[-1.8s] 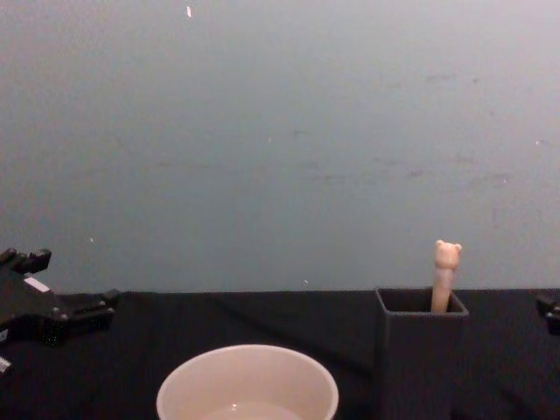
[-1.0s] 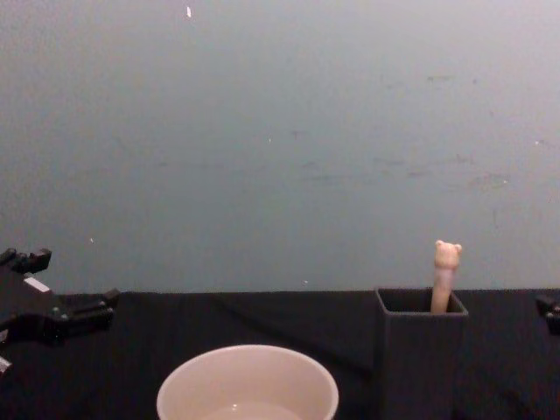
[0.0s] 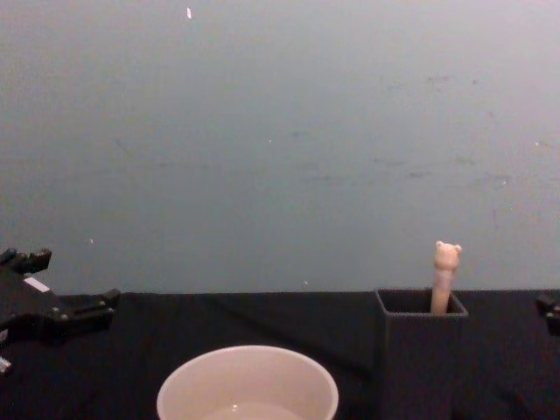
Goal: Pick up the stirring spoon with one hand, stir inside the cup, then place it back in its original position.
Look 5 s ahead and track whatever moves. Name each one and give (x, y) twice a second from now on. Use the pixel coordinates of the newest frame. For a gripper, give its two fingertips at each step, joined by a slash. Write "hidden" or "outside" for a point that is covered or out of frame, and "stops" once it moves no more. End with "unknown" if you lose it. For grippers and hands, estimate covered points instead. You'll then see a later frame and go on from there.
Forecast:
spoon with bear-shaped handle: (435, 332) (435, 332) (435, 332) (435, 332) (435, 332) (435, 332) (435, 332) (435, 332) (434, 329) (432, 305) (434, 243)
robot's right gripper: (547, 304)/outside (544, 299)/outside (512, 282)/outside (455, 280)/(501, 256) (412, 265)/(458, 246) (405, 276)/(451, 256) (406, 275)/(450, 257) (415, 270)/(440, 260) (426, 267)/(436, 263) (420, 247)/(430, 244) (433, 164)/(443, 162)

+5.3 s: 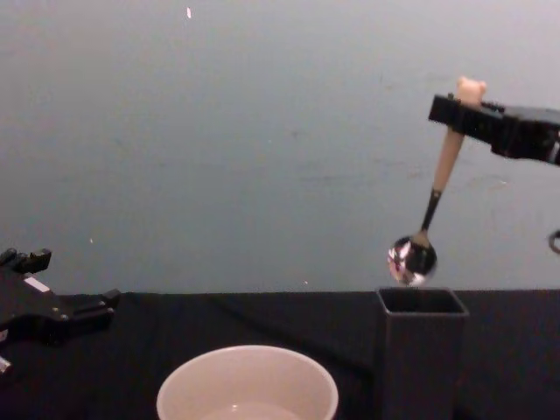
spoon with bear-shaped handle: (438, 183) (362, 207) (274, 265) (263, 326) (259, 339) (281, 335) (275, 371) (235, 354) (267, 342) (286, 355) (271, 359)
robot's right gripper: (438, 106)/(449, 105) (347, 113)/(357, 111) (262, 189)/(272, 183) (246, 255)/(256, 247) (241, 271)/(252, 262) (265, 266)/(275, 258) (256, 297)/(266, 286) (217, 283)/(229, 274) (252, 272)/(263, 264) (283, 275)/(294, 268) (235, 308)/(247, 298)

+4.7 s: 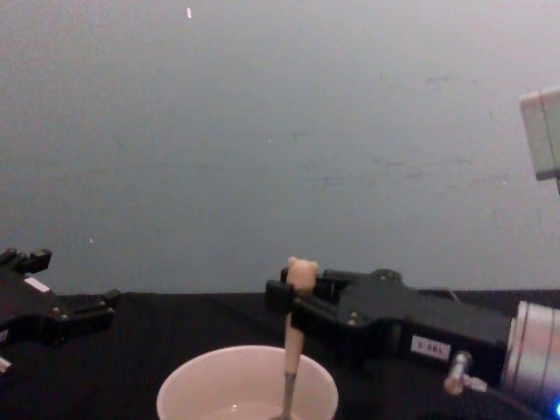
spoon with bear-shaped handle: (291, 365) (258, 354) (259, 348) (285, 344) (274, 369) (269, 374) (272, 359) (274, 345) (293, 349) (248, 378) (248, 341)
robot's right gripper: (275, 292)/(285, 283) (223, 292)/(235, 283) (245, 275)/(256, 267) (266, 275)/(277, 267) (274, 299)/(285, 289) (217, 292)/(229, 282) (233, 276)/(245, 268) (250, 272)/(262, 264) (277, 281)/(288, 272) (231, 306)/(243, 296) (233, 274)/(245, 266)

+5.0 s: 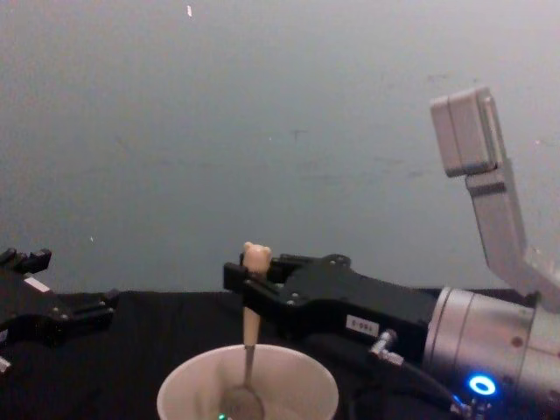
spoon with bear-shaped handle: (248, 341) (289, 282) (330, 223) (371, 165) (421, 184) (434, 232) (434, 281) (435, 316) (435, 325) (436, 328) (438, 333)
robot's right gripper: (233, 274)/(245, 266) (253, 268)/(265, 261) (282, 179)/(293, 172) (369, 94)/(379, 87) (425, 109)/(435, 103) (429, 158)/(439, 152) (426, 220)/(437, 215) (423, 256)/(435, 252) (423, 263)/(435, 259) (416, 262)/(438, 255) (402, 266)/(449, 250)

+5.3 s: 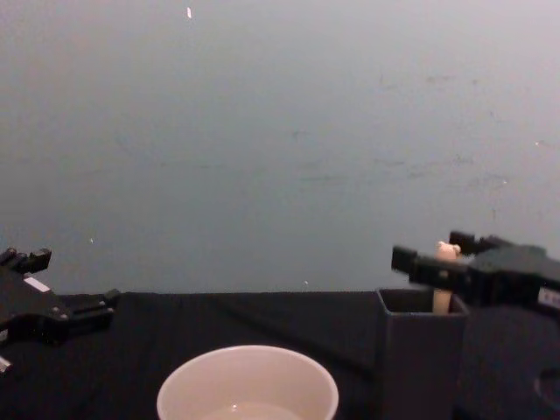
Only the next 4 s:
robot's right gripper: (400, 258)/(456, 240) (484, 179)/(553, 169) (478, 313)/(544, 292) (476, 323)/(541, 301) stops

